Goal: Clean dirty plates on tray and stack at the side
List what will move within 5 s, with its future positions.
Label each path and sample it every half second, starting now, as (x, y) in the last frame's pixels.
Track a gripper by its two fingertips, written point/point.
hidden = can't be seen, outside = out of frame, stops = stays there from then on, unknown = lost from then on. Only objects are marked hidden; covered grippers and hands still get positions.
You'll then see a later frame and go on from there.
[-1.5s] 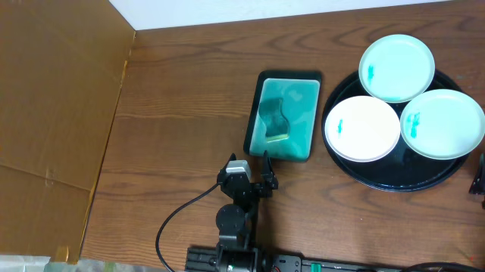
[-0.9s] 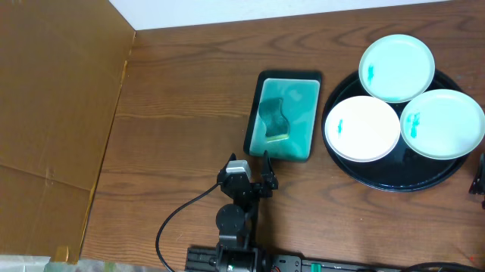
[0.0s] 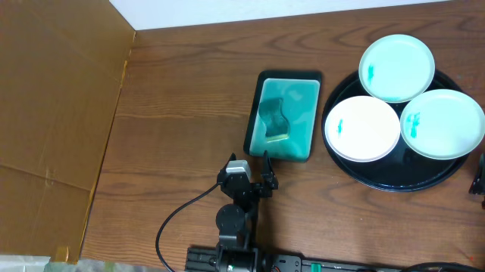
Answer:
green and yellow sponge: (274, 119) (274, 119) (274, 119) hidden (274, 119) (274, 119) (276, 117) (278, 112) (286, 119) (283, 120) (283, 122)
left gripper: (233, 153)/(266, 151) (234, 146)/(268, 146) (236, 138)/(271, 142) (281, 116)/(286, 136) (277, 115)/(287, 122) (269, 118)/(286, 116) (270, 116)/(287, 114) (271, 113)/(288, 111) (279, 120)/(296, 120) (276, 121)/(293, 121) (275, 124)/(292, 124)

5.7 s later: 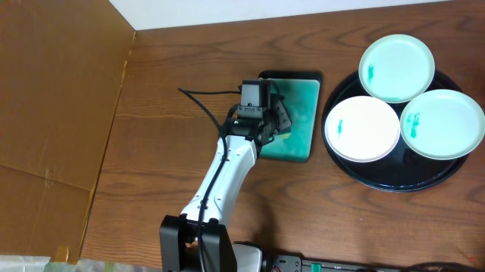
green and yellow sponge: (280, 119) (280, 119) (280, 119) (280, 119) (308, 122) (335, 126) (360, 127) (360, 126) (360, 127) (361, 128) (364, 130)
left gripper: (272, 121)/(289, 121) (272, 121)/(289, 121) (272, 121)/(289, 121) (272, 121)/(289, 121) (300, 123)/(316, 125) (328, 125)/(344, 129) (352, 125)/(368, 131) (353, 122)/(370, 128) (353, 124)/(369, 130) (354, 126)/(370, 133) (356, 128)/(372, 136)
right gripper: outside (408, 88)/(416, 102) (383, 119)/(393, 128) (383, 116)/(393, 125) (384, 116)/(393, 124) stops

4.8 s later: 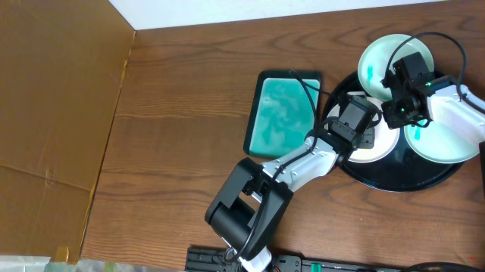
green and yellow sponge: (364, 130) (365, 131) hidden (361, 128) (339, 121) (358, 121) (338, 120) (288, 112) (257, 108) stops
white plate: (363, 129) (363, 129) (362, 128) (362, 128) (360, 128) (359, 128) (359, 128) (364, 116) (370, 104) (379, 89) (377, 104)
left gripper: (356, 128)/(372, 135) (357, 128)/(373, 136) (343, 121)/(358, 128) (355, 125)/(371, 132) (332, 119)/(348, 125) (346, 118)/(361, 124) (330, 119)/(346, 124) (282, 112)/(299, 115) (251, 109)/(269, 111) stops
right gripper: (387, 117)/(393, 124) (387, 117)/(393, 124) (387, 117)/(393, 124) (387, 117)/(393, 124) (386, 118)/(392, 125) (386, 118)/(392, 125) (386, 118)/(392, 125) (385, 120)/(392, 126) (382, 114)/(388, 121) (376, 95)/(380, 107) (379, 118)/(384, 127)

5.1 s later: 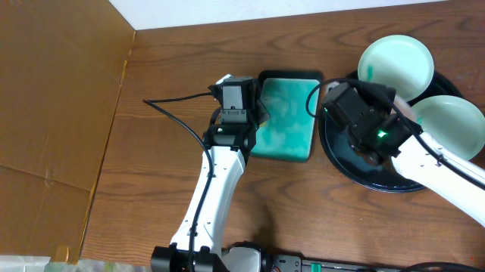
green and yellow sponge: (257, 109) (257, 109) (257, 109) (257, 109) (257, 109) (257, 109) (259, 108) (292, 105) (325, 101) (339, 97) (368, 95)
white plate: (377, 106) (415, 96) (457, 86) (483, 77) stops
small mint green plate: (396, 69) (396, 69) (396, 69) (396, 69) (395, 69) (392, 72) (385, 80) (377, 99) (370, 115) (370, 108) (371, 107)
left gripper: (250, 111)/(268, 113) (250, 111)/(268, 113) (250, 111)/(268, 113) (250, 111)/(268, 113) (250, 111)/(268, 113) (250, 111)/(268, 113) (252, 110)/(270, 113) (284, 107)/(300, 111) (316, 103)/(331, 108) (331, 100)/(347, 105) (357, 100)/(373, 107)
right gripper: (379, 121)/(385, 130) outside outside outside outside (410, 75)/(421, 83) (414, 75)/(421, 82) (407, 91)/(414, 97) (401, 105)/(408, 110) stops

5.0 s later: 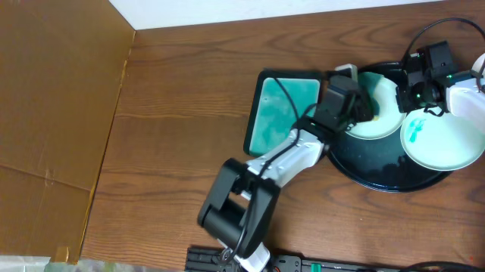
green and yellow sponge: (368, 95) (359, 101) (351, 95) (358, 93) (351, 101) (370, 104) (366, 99) (346, 96) (379, 103) (347, 87) (303, 85)
small mint green plate: (371, 107) (370, 107) (370, 107) (370, 107) (370, 107) (370, 107) (370, 107) (370, 107) (370, 107) (370, 108) (375, 99)
left gripper: (357, 100)/(373, 107) (352, 104)/(368, 110) (345, 99)/(361, 102) (349, 100)/(363, 98) (343, 105)/(358, 104) (359, 109)/(374, 109) (358, 105)/(374, 105) (341, 100)/(357, 104) (370, 108)/(385, 111) (339, 94)/(355, 98) (296, 91)/(313, 95)

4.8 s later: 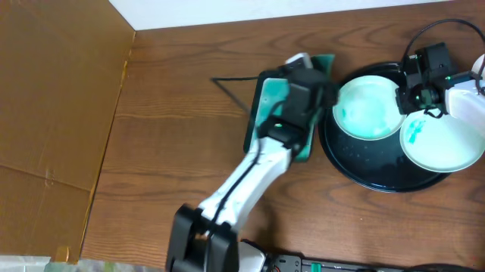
green and yellow sponge: (322, 76) (264, 104) (265, 106) (283, 98) (325, 93) (354, 91) (350, 100) (345, 100) (343, 92) (341, 85) (361, 101)
small mint green plate: (370, 108) (386, 80) (382, 95) (383, 105) (379, 104) (371, 105) stops
left gripper: (316, 83)/(333, 89) (257, 107)/(274, 108) (258, 108)/(275, 109) (274, 104)/(291, 102) (316, 98)/(333, 98) (345, 96)/(361, 97) (344, 103)/(360, 106) (340, 102)/(356, 107) (336, 97)/(353, 100) (333, 91)/(349, 94) (350, 105)/(366, 108)
right gripper: (399, 104)/(405, 110) (394, 94)/(402, 99) (397, 105)/(405, 110) (412, 99)/(419, 105) (410, 95)/(416, 100) (400, 97)/(406, 103) (398, 101)/(404, 107) stops

